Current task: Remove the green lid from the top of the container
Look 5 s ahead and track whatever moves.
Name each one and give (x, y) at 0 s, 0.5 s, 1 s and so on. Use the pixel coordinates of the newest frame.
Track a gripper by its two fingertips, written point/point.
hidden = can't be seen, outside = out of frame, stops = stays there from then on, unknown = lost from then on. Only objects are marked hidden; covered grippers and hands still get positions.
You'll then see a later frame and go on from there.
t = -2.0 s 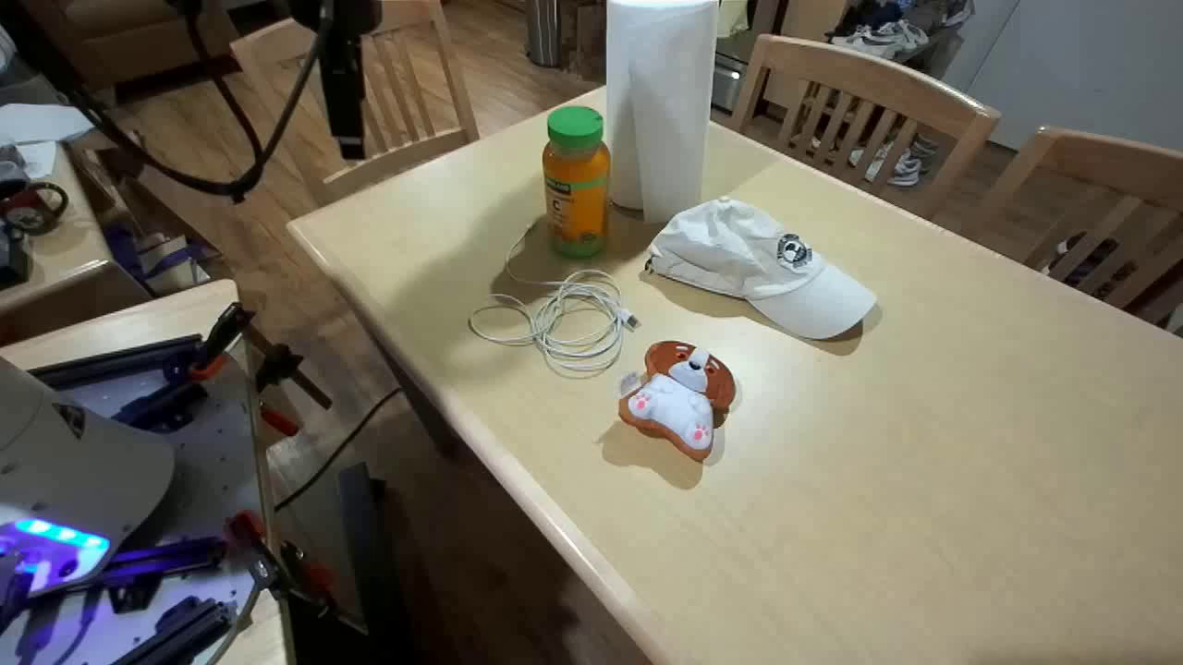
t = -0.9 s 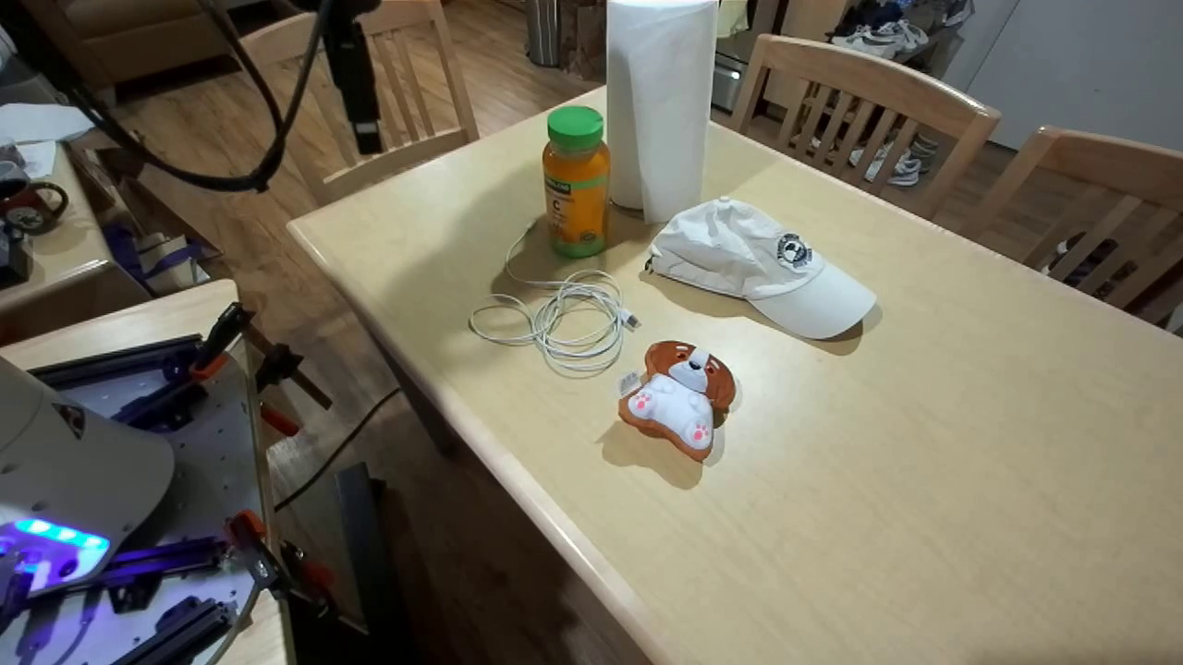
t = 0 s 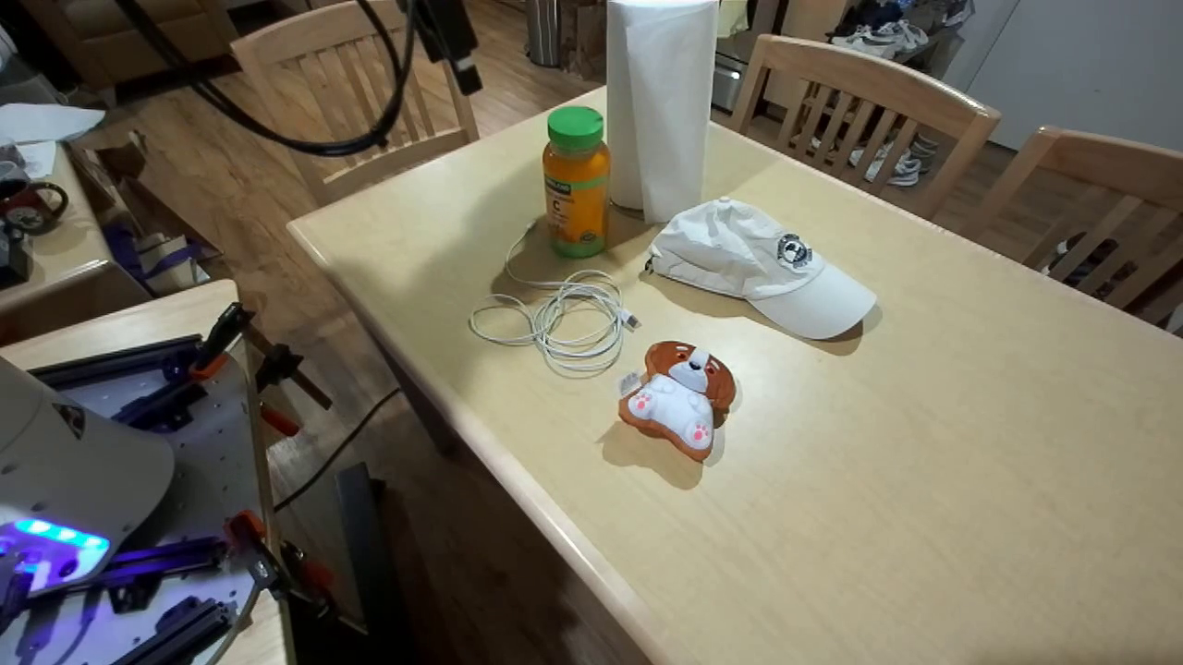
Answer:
gripper: (473, 90)/(444, 61) (528, 87)/(498, 55) (535, 99)/(505, 67) (555, 119)/(524, 88) (574, 132)/(536, 104) (594, 129)/(551, 104) (616, 125)/(572, 100) (621, 134)/(578, 109) (619, 135)/(576, 110) (605, 118)/(561, 95) (596, 114)/(553, 91)

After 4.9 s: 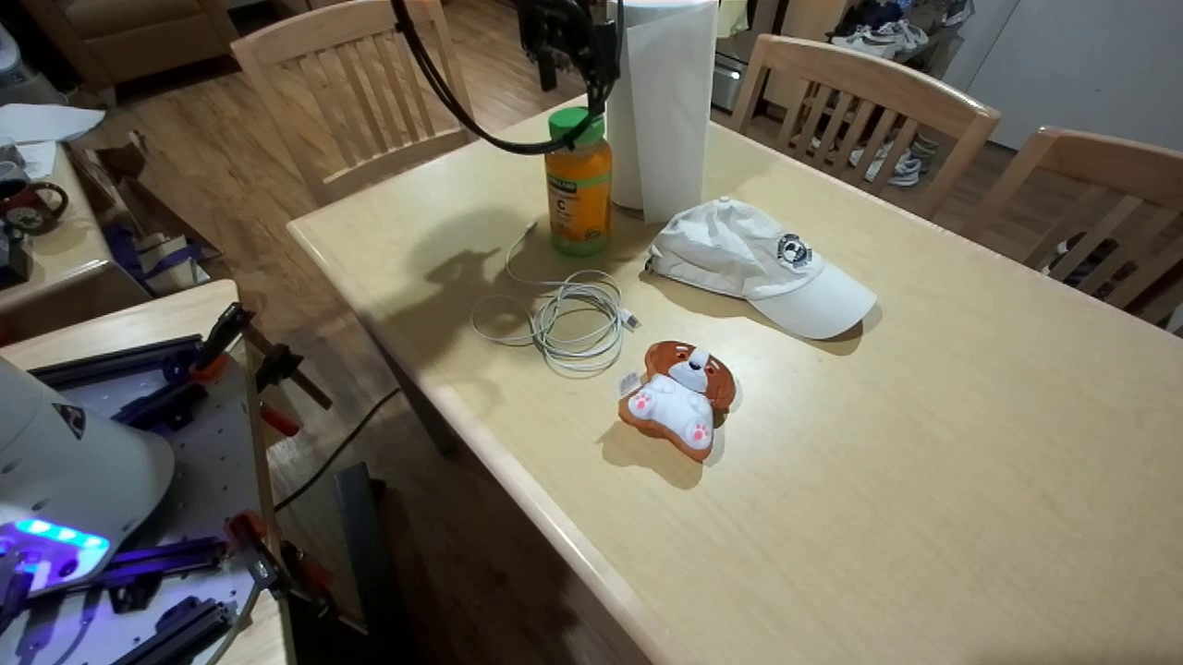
green lid: (577, 126) (577, 126) (577, 126) (577, 126) (577, 126) (578, 127) (553, 83) (508, 87) (484, 131) (477, 166) (475, 191)
gripper: (595, 114)/(552, 91) (601, 116)/(559, 93) (601, 129)/(565, 107) (599, 135)/(558, 110) (596, 140)/(558, 116) (592, 141)/(560, 121) (576, 95)/(542, 78) (525, 95)/(491, 80) (499, 141)/(468, 126) (492, 176)/(461, 158) (488, 203)/(457, 185)

